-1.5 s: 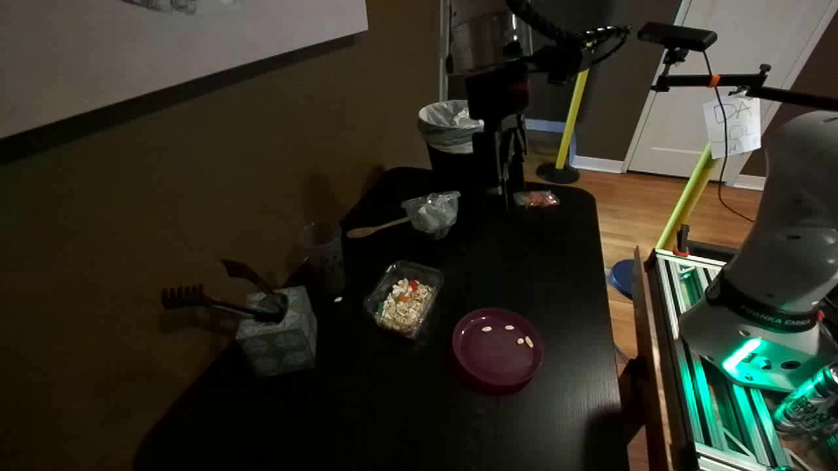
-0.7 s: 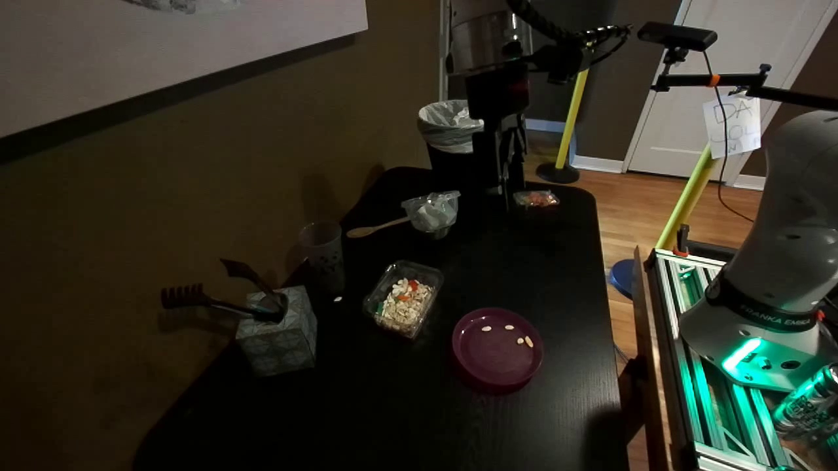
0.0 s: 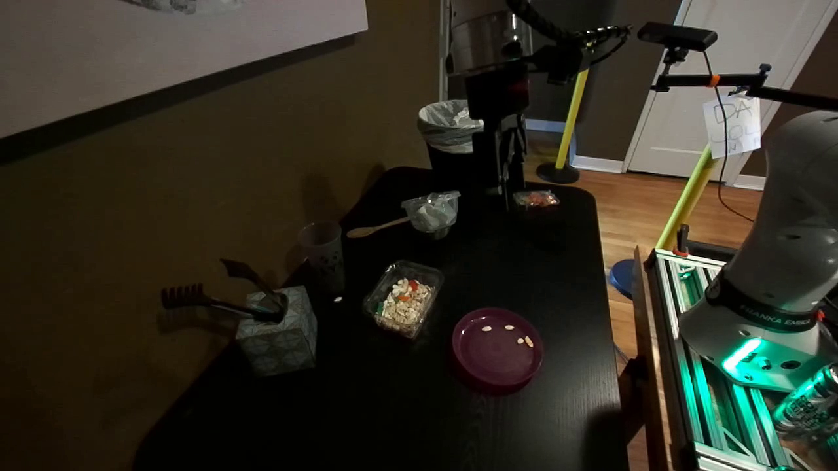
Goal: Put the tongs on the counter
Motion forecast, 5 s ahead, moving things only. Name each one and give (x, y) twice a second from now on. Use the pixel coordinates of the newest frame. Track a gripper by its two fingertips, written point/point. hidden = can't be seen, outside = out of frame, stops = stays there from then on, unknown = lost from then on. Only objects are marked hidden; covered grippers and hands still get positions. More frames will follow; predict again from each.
gripper: (517, 189)/(501, 210) (495, 189)/(477, 209) (458, 200)/(439, 224) (435, 212)/(414, 237) (433, 209)/(411, 234) (395, 214)/(370, 235) (358, 237)/(336, 260) (342, 246)/(322, 272) (334, 245)/(314, 271) (306, 266)/(288, 294) (286, 271)/(270, 302)

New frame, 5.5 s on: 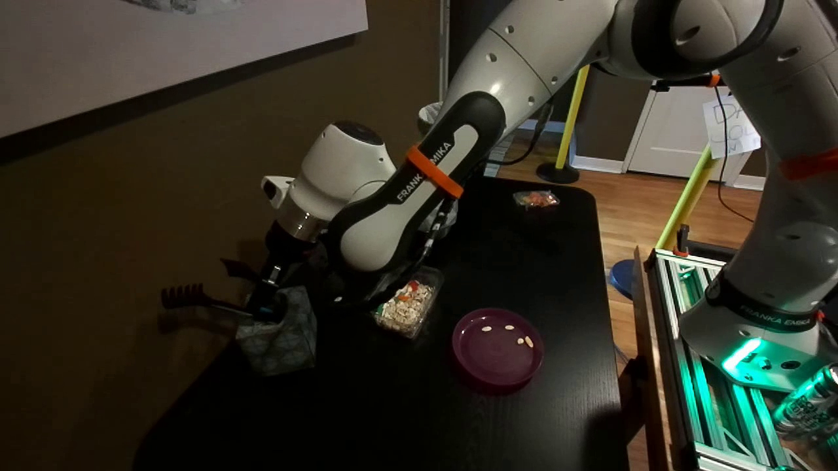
metal tongs with black tips: (238, 301) (238, 305) (230, 301) (201, 282) (189, 253) (212, 245) (283, 315) (364, 352) (405, 353) (397, 361) (423, 389)
gripper: (265, 281)/(254, 307) (254, 288)/(251, 294) (232, 286)/(231, 288) (203, 266)/(202, 268) (190, 241)/(189, 243) (213, 228)/(212, 229) (286, 311)/(286, 312) (368, 349)/(368, 350) (401, 353)/(400, 353) (392, 358)/(391, 359) (418, 383)/(417, 384)

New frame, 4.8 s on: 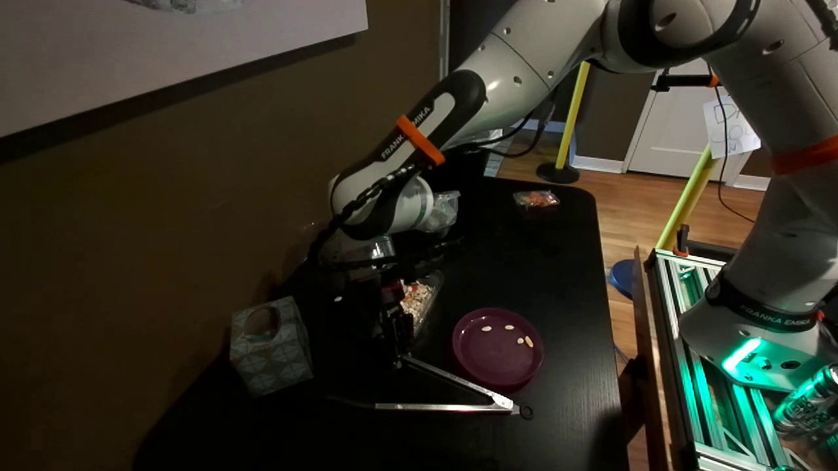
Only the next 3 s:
metal tongs with black tips: (414, 383) (438, 396) (411, 404) (405, 406) stops
gripper: (410, 374)/(409, 375) (437, 387)/(436, 389) (411, 392)/(410, 393) (402, 394)/(401, 395) (403, 390)/(394, 404) (397, 363)/(382, 392) (380, 345)/(369, 376)

